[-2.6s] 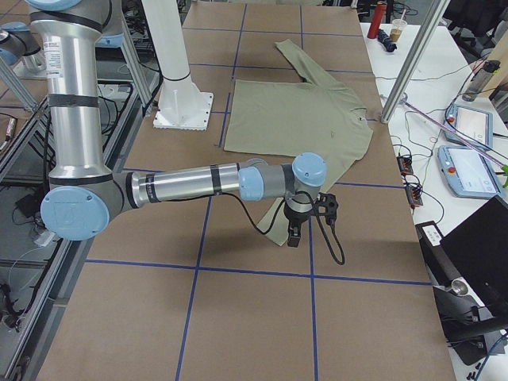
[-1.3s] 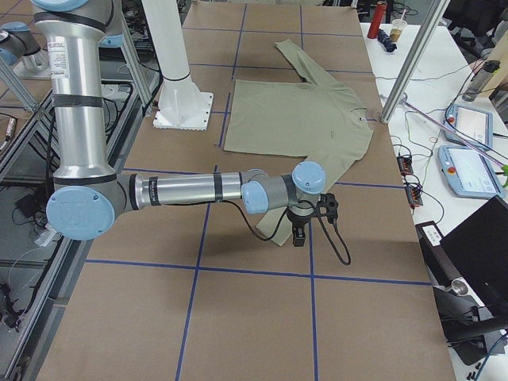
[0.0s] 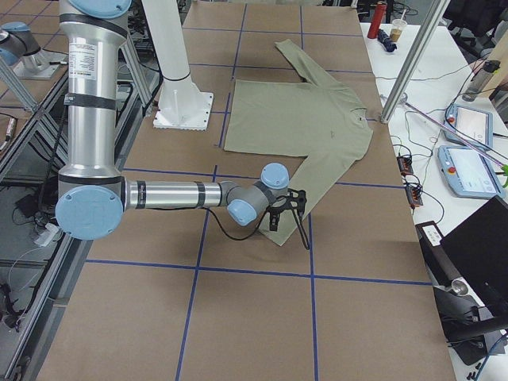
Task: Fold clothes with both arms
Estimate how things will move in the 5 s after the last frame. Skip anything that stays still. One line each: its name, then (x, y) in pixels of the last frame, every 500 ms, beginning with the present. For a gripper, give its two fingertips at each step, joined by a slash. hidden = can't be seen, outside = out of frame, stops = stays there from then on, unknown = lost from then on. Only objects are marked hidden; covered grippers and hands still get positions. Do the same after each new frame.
olive green long-sleeved shirt: (302, 125) (302, 125) (302, 125) (302, 125) (302, 125) (303, 123) (303, 119) (302, 117) (300, 115) stops
robot's left gripper: outside/(290, 1) outside/(289, 2) outside/(289, 2) outside/(290, 1) outside/(290, 1) outside/(290, 1) outside/(290, 1) outside/(290, 0) outside/(290, 0) outside/(291, 1) (293, 10)/(290, 15)
robot's right gripper: (277, 208)/(275, 227) (281, 220)/(280, 235) (280, 232)/(279, 247) (280, 235)/(280, 248) (281, 239)/(281, 241) (289, 213)/(289, 214) (302, 142)/(302, 142) (302, 88)/(302, 89) (298, 73)/(298, 74) (301, 70)/(299, 73) (304, 68)/(297, 82)

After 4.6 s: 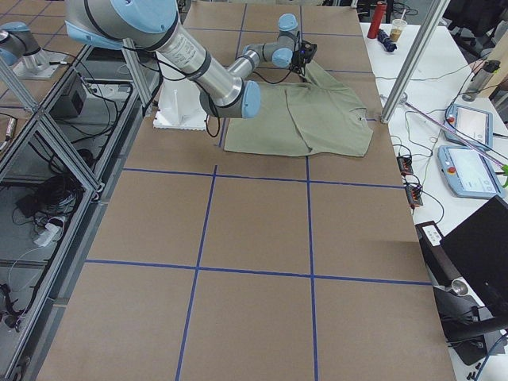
robot's left gripper: outside/(291, 2) (293, 12)/(290, 17) (290, 26)/(288, 31) (288, 32)/(286, 37) (288, 38)/(286, 42) (287, 40)/(286, 43) (285, 43)/(285, 43) (290, 42)/(290, 42) (298, 54)/(298, 54) (299, 86)/(299, 86) (295, 120)/(296, 120)
robot's right gripper: (302, 68)/(299, 73) (304, 71)/(296, 85) (303, 94)/(294, 110) (298, 104)/(290, 121) (297, 107)/(289, 124) (297, 108)/(288, 125) (297, 106)/(289, 122) (297, 106)/(289, 124) (298, 126)/(290, 144) (299, 154)/(290, 173) (298, 160)/(289, 181)

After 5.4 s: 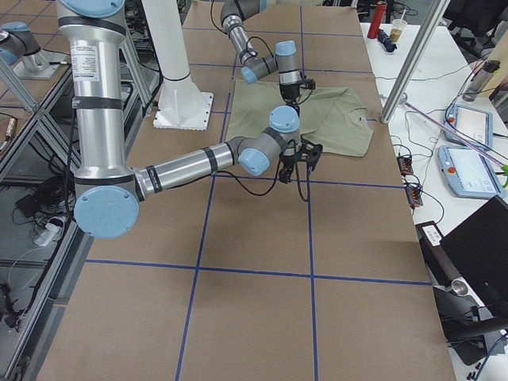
robot's left gripper: (295, 127)/(295, 128) (290, 113)/(295, 113) (285, 95)/(290, 95) (284, 86)/(289, 86) (283, 84)/(288, 85) (283, 84)/(288, 85) (285, 84)/(289, 85) (285, 84)/(289, 84) (277, 84)/(283, 85) (256, 83)/(261, 86) (249, 81)/(254, 86)
robot's right gripper: (298, 160)/(289, 180) (297, 150)/(288, 169) (270, 131)/(260, 146) (245, 128)/(234, 141) (239, 136)/(230, 146) (238, 141)/(227, 150) (234, 143)/(224, 152) (230, 147)/(227, 150) (230, 145)/(229, 145) stops

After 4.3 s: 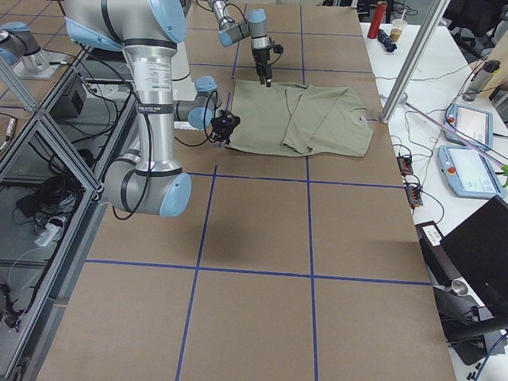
olive green long-sleeved shirt: (298, 119) (298, 119) (298, 119) (298, 119) (298, 119) (297, 119) (293, 118) (289, 117) (289, 116) (301, 116) (312, 117)
robot's left gripper: (263, 85)/(269, 88) (252, 81)/(257, 85) (246, 80)/(251, 87) (242, 78)/(246, 85) (239, 79)/(242, 85) (238, 82)/(240, 85) (236, 79)/(236, 79) (227, 69)/(227, 69) (230, 63)/(230, 63) (268, 62)/(268, 62) (300, 64)/(300, 64)
robot's right gripper: (229, 144)/(228, 144) (228, 144)/(228, 144) (229, 142)/(229, 142) (229, 142)/(229, 142) (229, 142)/(229, 142) (229, 142)/(229, 142) (228, 138)/(228, 138) (216, 137)/(216, 138) (229, 130)/(228, 130) (274, 130)/(273, 131) (312, 139)/(311, 139)

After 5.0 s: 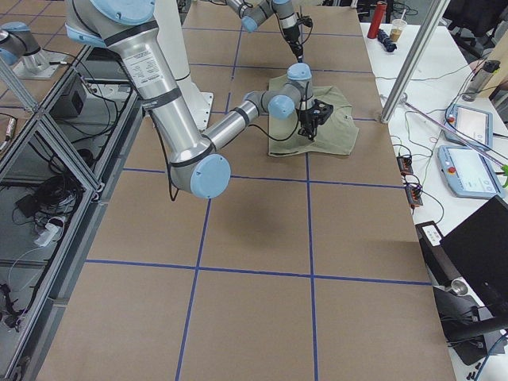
olive green long-sleeved shirt: (312, 117) (313, 117) (314, 118) (315, 119) (315, 119) (315, 119) (315, 119) (306, 122) (297, 125) (282, 130) (265, 134)
robot's left gripper: (299, 63)/(300, 64) (317, 75)/(317, 75) (323, 79)/(323, 79) (327, 77)/(327, 78) (329, 70)/(334, 72) (327, 70)/(331, 72) (326, 70)/(331, 72) (327, 70)/(331, 72) (321, 70)/(325, 72) (306, 70)/(310, 70) (284, 75)/(289, 75)
robot's right gripper: (311, 139)/(310, 139) (331, 145)/(331, 146) (334, 152)/(334, 152) (336, 149)/(334, 152) (325, 139)/(318, 154) (294, 143)/(285, 157) (288, 146)/(281, 155) (282, 150)/(282, 151) (255, 141)/(255, 141) (203, 135)/(203, 135) (206, 126)/(198, 133)

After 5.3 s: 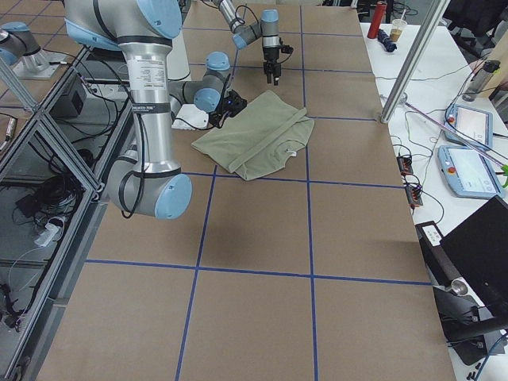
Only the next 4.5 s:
olive green long-sleeved shirt: (256, 137) (256, 137) (256, 137) (256, 137) (262, 134) (279, 127) (296, 120) (302, 118) stops
robot's left gripper: (270, 84)/(276, 85) (266, 90)/(272, 92) (265, 91)/(271, 94) (265, 93)/(270, 95) (268, 94)/(269, 94) (287, 87)/(287, 88) (337, 86)/(337, 86) (349, 86)/(349, 86) (341, 83)/(344, 84) (327, 78)/(331, 79)
robot's right gripper: (231, 117)/(218, 128) (245, 115)/(231, 127) (246, 117)/(232, 129) (247, 118)/(232, 130) (247, 118)/(232, 130) (247, 118)/(232, 130) (249, 122)/(234, 134) (253, 118)/(239, 130) (260, 110)/(247, 123) (256, 109)/(252, 122)

